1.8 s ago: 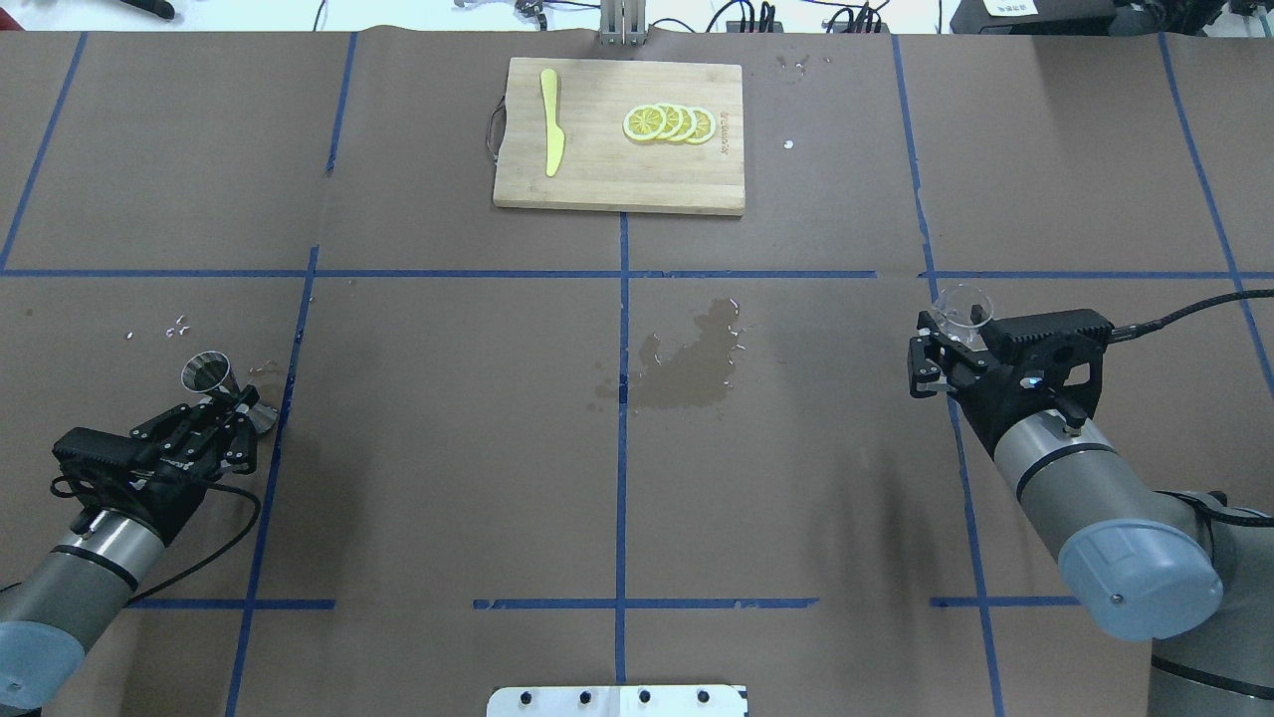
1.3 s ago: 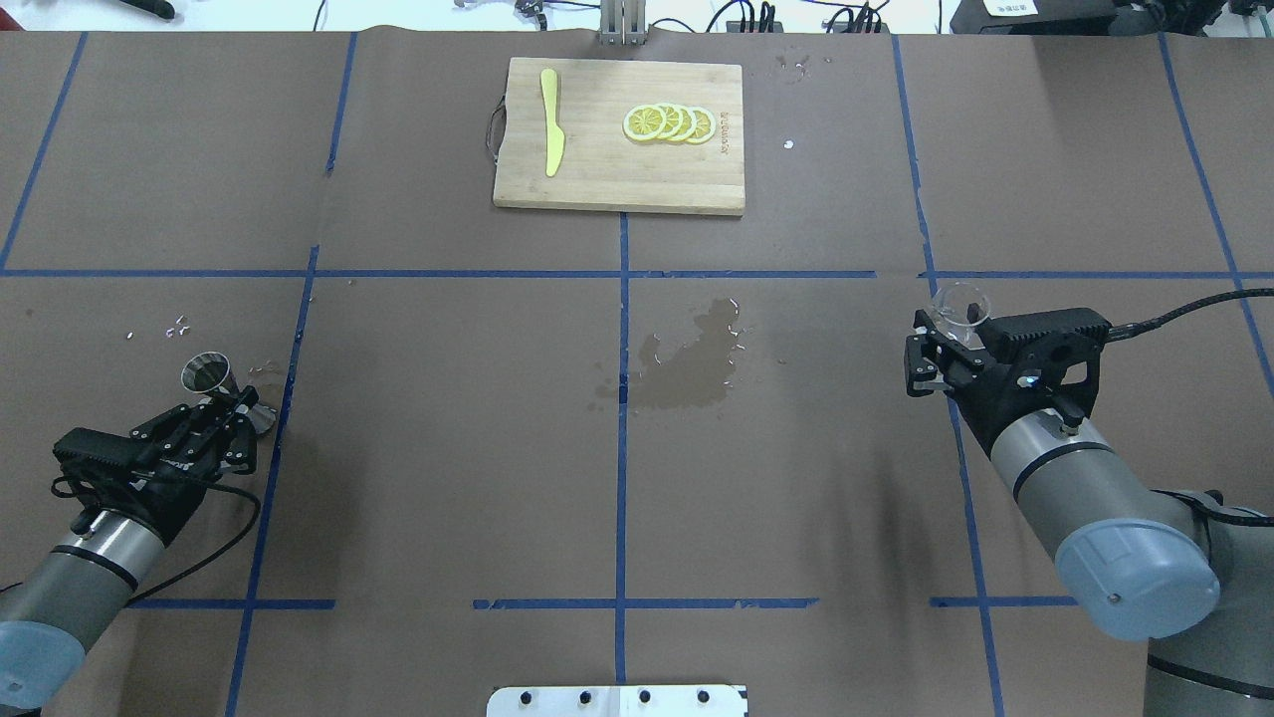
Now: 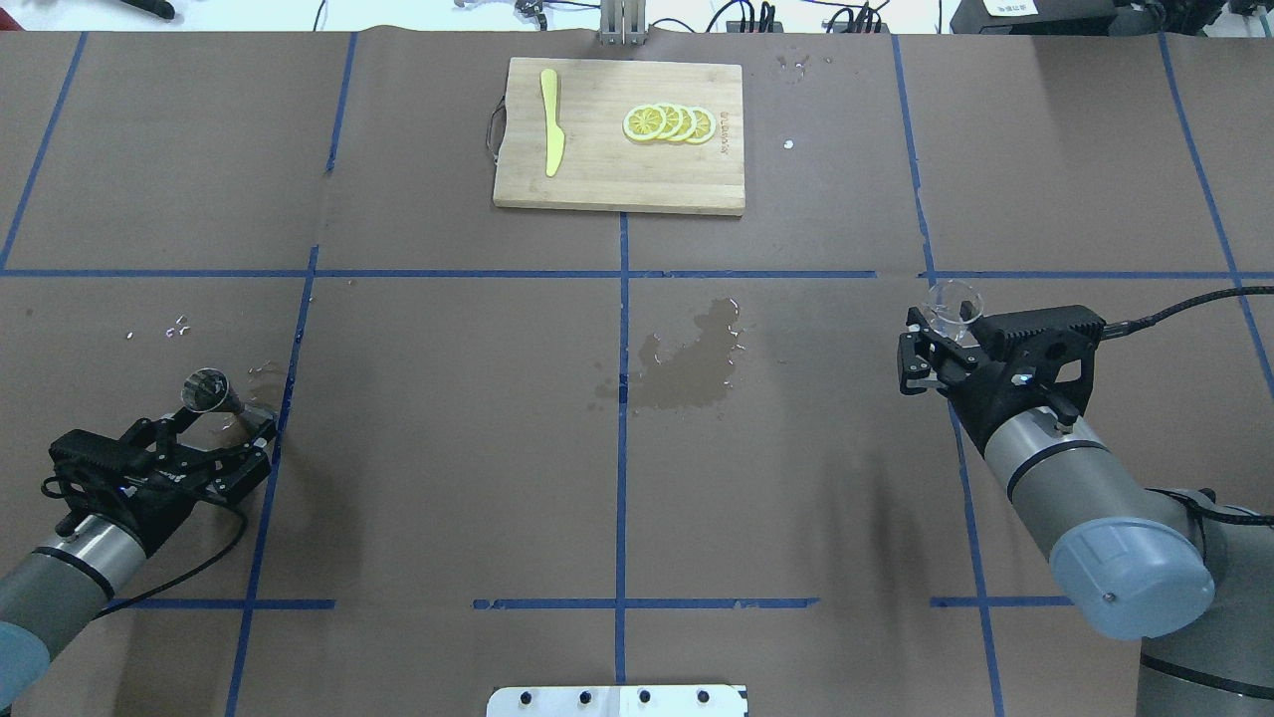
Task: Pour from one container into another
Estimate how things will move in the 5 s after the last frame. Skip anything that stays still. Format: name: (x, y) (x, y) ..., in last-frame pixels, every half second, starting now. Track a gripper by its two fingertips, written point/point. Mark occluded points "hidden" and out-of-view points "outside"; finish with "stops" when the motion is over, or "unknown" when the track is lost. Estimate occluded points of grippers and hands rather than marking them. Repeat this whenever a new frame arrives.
small clear glass cup: (948, 315) (946, 316) (974, 329) (1014, 347) (1011, 378) (1002, 407) (998, 418) (997, 422) (996, 425) stops
robot's left gripper: (200, 402)/(269, 422) (164, 442)/(228, 475) (93, 468)/(153, 513) (33, 409)/(88, 460) outside/(42, 383) outside/(48, 337) outside/(50, 330) outside/(49, 323) outside/(46, 319) stops
robot's right gripper: (913, 312)/(960, 307) (909, 312)/(955, 307) (931, 325)/(976, 321) (979, 341)/(1021, 338) (978, 367)/(1020, 365) (968, 398)/(1009, 395) (964, 405)/(1005, 402) (965, 409)/(1004, 407) (970, 412)/(1008, 410) (954, 415)/(1005, 412) (933, 423)/(1004, 418)

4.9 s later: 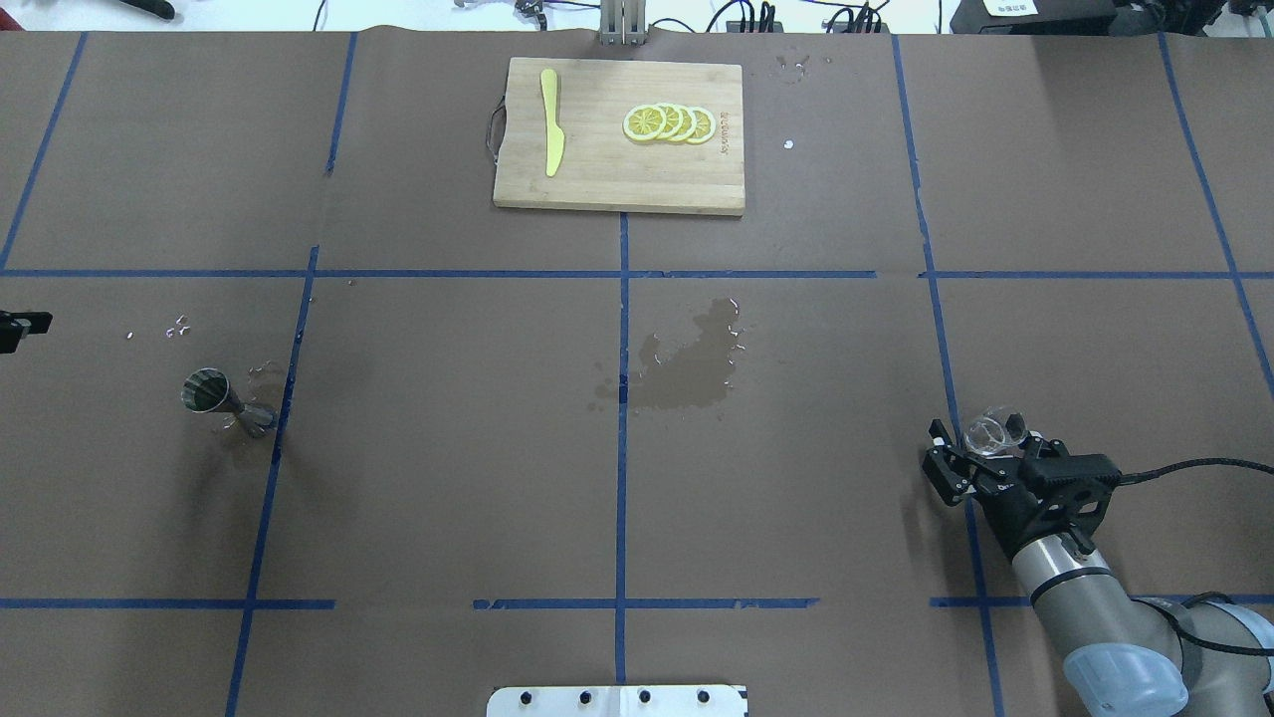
robot's left gripper: outside/(39, 319) outside/(40, 318) outside/(40, 316) outside/(39, 319) outside/(33, 325) outside/(3, 311) outside outside outside outside outside
robot's right gripper: (935, 422)/(1006, 417) (933, 431)/(1004, 426) (965, 455)/(1038, 447) (999, 492)/(1071, 481) (1035, 496)/(1108, 482) (1100, 456)/(1172, 437) (1216, 406)/outside outside outside outside outside

